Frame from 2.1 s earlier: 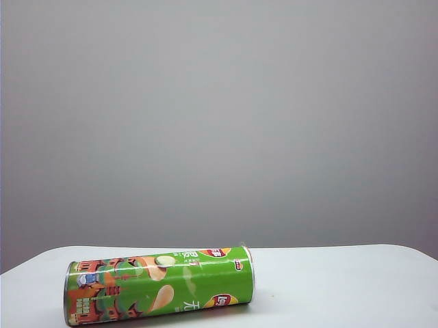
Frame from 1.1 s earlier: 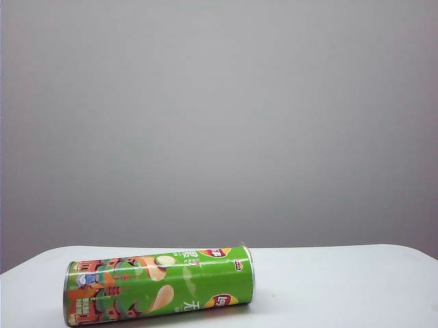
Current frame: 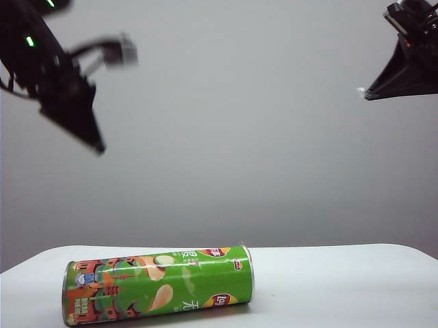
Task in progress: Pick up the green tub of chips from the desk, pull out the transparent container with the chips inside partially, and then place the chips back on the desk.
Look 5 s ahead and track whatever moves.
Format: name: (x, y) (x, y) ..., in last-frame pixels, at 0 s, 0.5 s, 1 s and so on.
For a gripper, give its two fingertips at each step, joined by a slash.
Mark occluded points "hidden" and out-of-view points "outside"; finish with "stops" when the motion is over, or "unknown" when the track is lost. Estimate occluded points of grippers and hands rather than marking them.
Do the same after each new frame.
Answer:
green tub of chips: (160, 285) (160, 285) (160, 285) (160, 285) (161, 287) (163, 270) (173, 186) (178, 102) (183, 99) stops
robot's left gripper: (100, 146)/(101, 147) (111, 189)/(111, 191) (115, 219)/(122, 231) (130, 253)/(135, 279) (118, 296)/(120, 326) (119, 301)/(116, 318) (131, 204)/(125, 214) (150, 134)/(138, 139) (155, 132)/(143, 137) (158, 131)/(145, 135) (158, 131)/(146, 134)
robot's right gripper: (367, 94)/(369, 95) (366, 141)/(367, 142) (352, 153)/(353, 154) (352, 153)/(353, 154) (352, 153)/(353, 154) (351, 152)/(352, 153) (335, 88)/(336, 90) (315, 22)/(313, 53) (283, 35)/(284, 65) (268, 43)/(271, 71) (262, 55)/(262, 60)

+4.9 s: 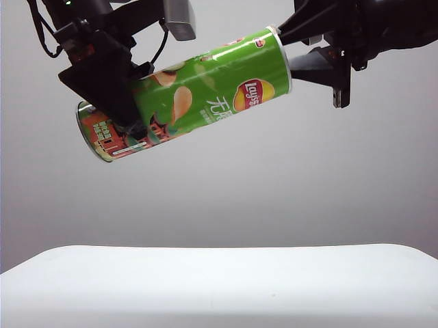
green tub of chips: (185, 95) (180, 103) (173, 111) (181, 107) (177, 125) (176, 184) (174, 240) (170, 285) (170, 287) (170, 289) (171, 290)
transparent container with chips: hidden hidden (239, 102) (238, 97) (228, 115) (223, 178) (218, 236) (215, 282) (216, 285) (220, 286) (222, 287)
robot's left gripper: (158, 131)/(146, 134) (161, 129)/(151, 132) (143, 138)/(132, 139) (154, 134)/(147, 134) (131, 138)/(124, 138) (135, 189)/(131, 192) (138, 271)/(132, 278) (135, 313)/(130, 324) (127, 296)/(131, 308) (103, 159)/(110, 164) (19, 75)/(42, 78)
robot's right gripper: (261, 45)/(263, 68) (282, 63)/(282, 67) (326, 67)/(326, 70) (316, 65)/(316, 68) (380, 35)/(383, 68) (370, 71)/(388, 86) (361, 112)/(381, 127) (358, 107)/(377, 124) (356, 104)/(374, 122) (360, 108)/(378, 124) (392, 33)/(394, 34)

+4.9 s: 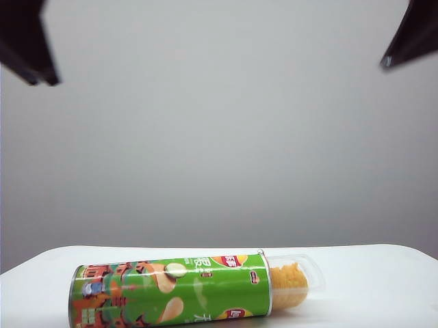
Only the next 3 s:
robot's left gripper: (39, 83)/(58, 82) outside/(7, 4) outside outside outside outside outside
robot's right gripper: (384, 64)/(386, 65) outside outside outside outside outside outside

